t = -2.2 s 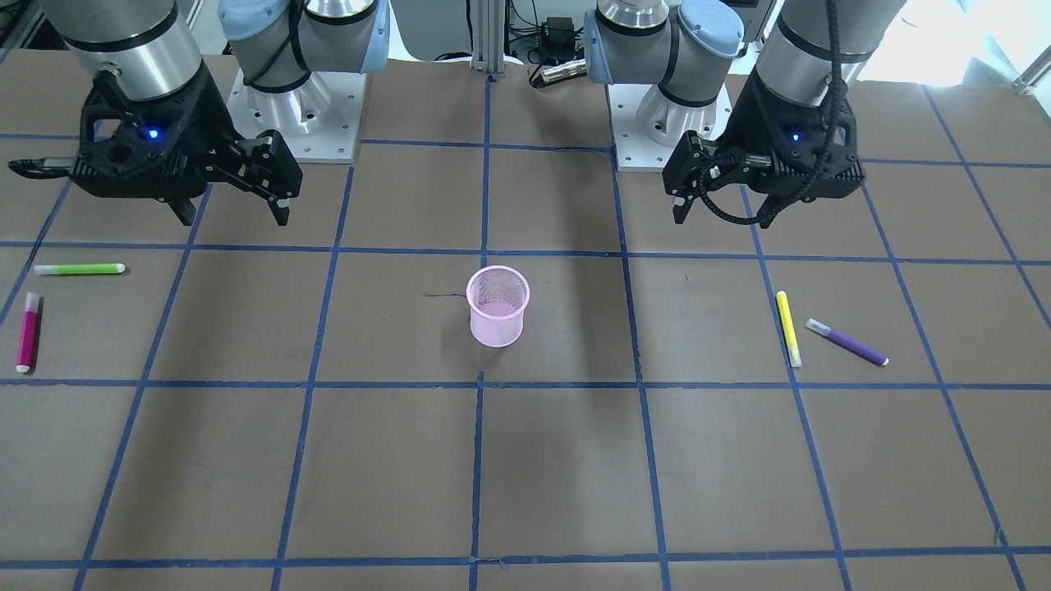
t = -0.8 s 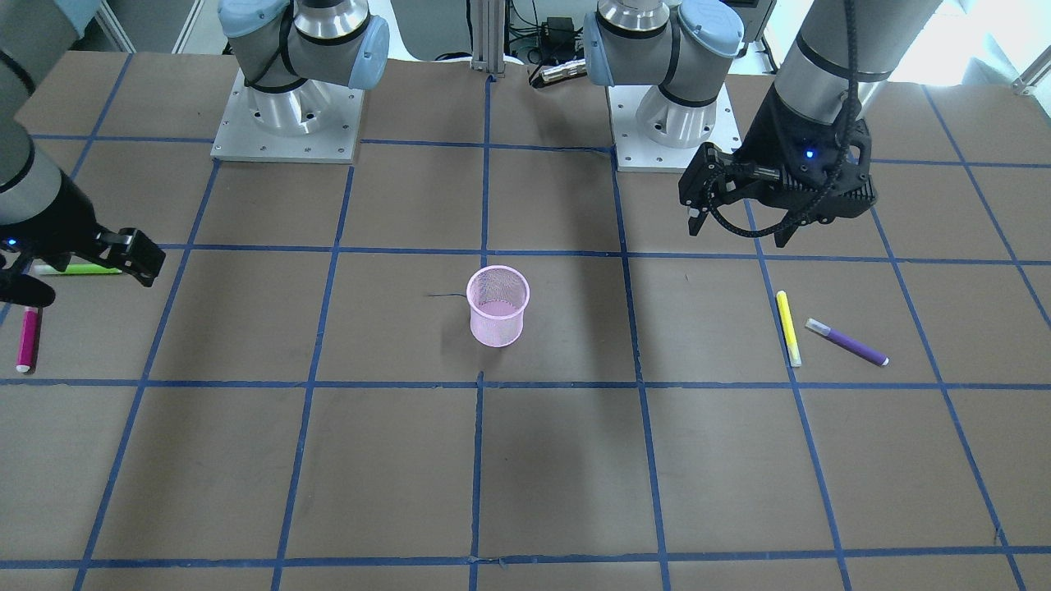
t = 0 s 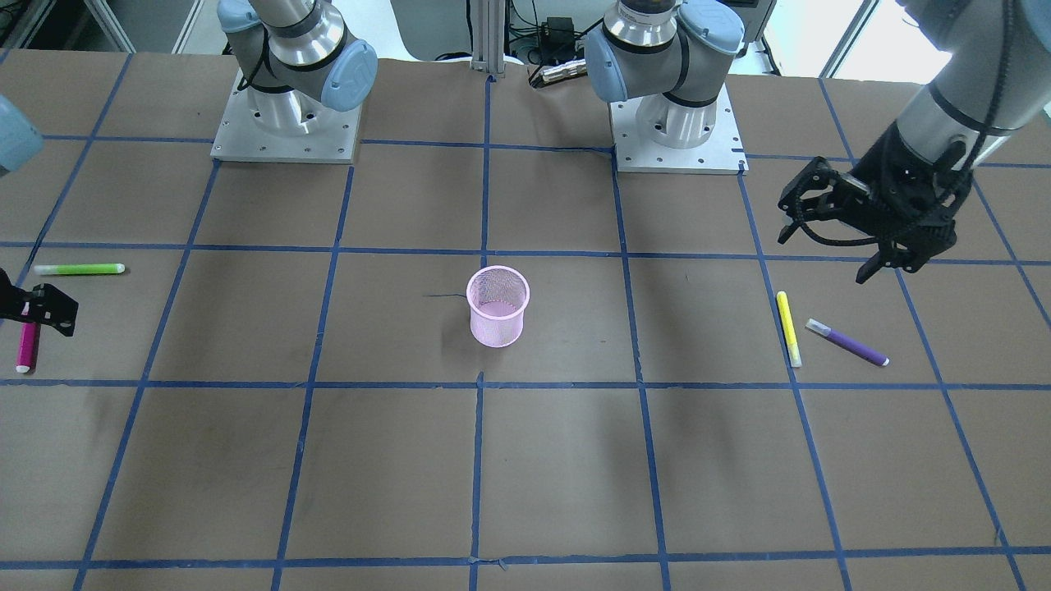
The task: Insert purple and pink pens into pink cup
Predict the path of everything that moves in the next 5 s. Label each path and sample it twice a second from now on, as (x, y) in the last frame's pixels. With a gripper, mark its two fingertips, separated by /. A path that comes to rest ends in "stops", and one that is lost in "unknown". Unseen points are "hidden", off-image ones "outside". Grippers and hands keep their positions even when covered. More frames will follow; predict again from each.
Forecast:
pink pen: (28, 332) (28, 332) (28, 332) (28, 332) (28, 332) (19, 333) (18, 336) (48, 341) (155, 331) (319, 310) (436, 297)
robot's left gripper: (861, 278)/(793, 240) (903, 294)/(857, 240) (914, 348)/(895, 290) (907, 371)/(901, 319) (886, 376)/(886, 327) (874, 382)/(874, 334) (871, 384)/(872, 341) (867, 373)/(868, 363) (878, 369)/(878, 365) (905, 358)/(904, 354) (885, 333)/(883, 328)
robot's right gripper: (69, 335)/outside (48, 353)/outside (48, 347)/outside (52, 349)/outside (53, 351)/(7, 364) (38, 358)/(26, 361) (17, 362)/(3, 366) (95, 360)/(80, 366) (261, 361)/(247, 369) (390, 326)/(376, 333) (469, 303)/(456, 310)

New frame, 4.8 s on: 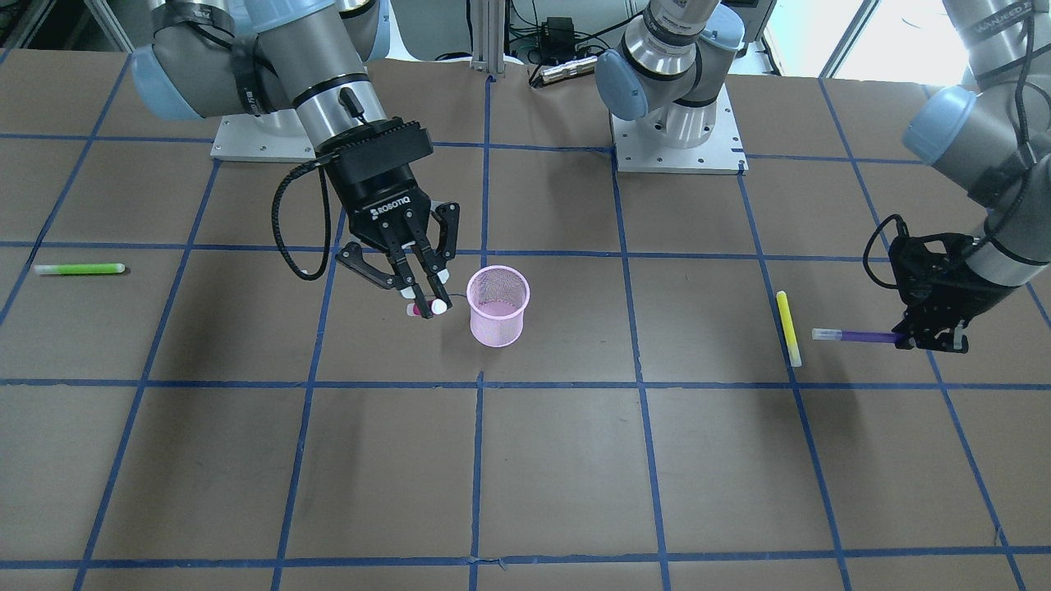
pink pen: (424, 297) (456, 297) (489, 297) (503, 300) (506, 302) (506, 305) (507, 308) (508, 309) (509, 299) stops
purple pen: (860, 337) (808, 306) (756, 275) (712, 270) (697, 270) (690, 269) (680, 269) (664, 269) (601, 264) (577, 265) (553, 266)
robot's left gripper: (897, 344)/(896, 339) (858, 299)/(856, 293) (798, 261)/(795, 256) (745, 260)/(742, 255) (737, 258)/(734, 253) (737, 256)/(734, 251) (736, 256)/(733, 251) (706, 253)/(703, 248) (644, 243)/(641, 239) (610, 240)/(607, 235) (584, 240)/(581, 236)
robot's right gripper: (443, 306)/(430, 314) (500, 295)/(488, 301) (512, 297)/(500, 304) (522, 302)/(511, 308) (530, 306)/(519, 312) (526, 303)/(515, 310) (541, 290)/(500, 311) (549, 288)/(489, 317) (516, 301)/(445, 331) (430, 267)/(346, 303) (374, 208)/(283, 239)

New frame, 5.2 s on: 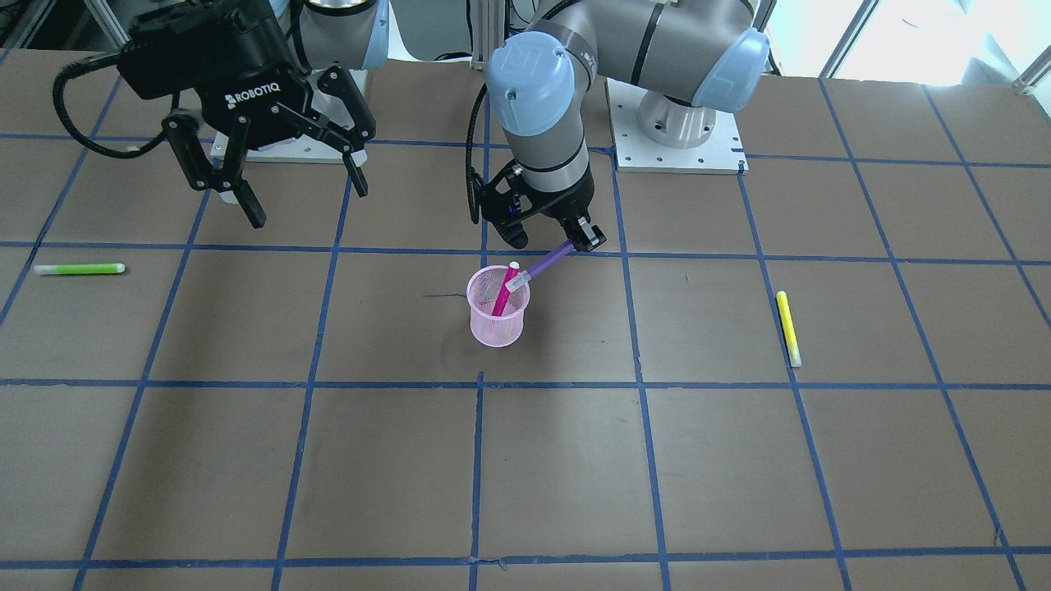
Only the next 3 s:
purple pen: (542, 266) (526, 279) (511, 291) (510, 295) stops
robot's left gripper: (575, 246)/(572, 242) (556, 263)/(553, 259) (551, 266)/(549, 262) (562, 279)/(541, 246) (600, 273)/(560, 231) (726, 230)/(653, 201) (762, 204)/(680, 197)
robot's right gripper: (348, 180)/(254, 205) (324, 131)/(234, 148) (309, 119)/(223, 132) (251, 146)/(163, 149) (246, 163)/(159, 165) (244, 166)/(155, 168) (236, 209)/(142, 210)

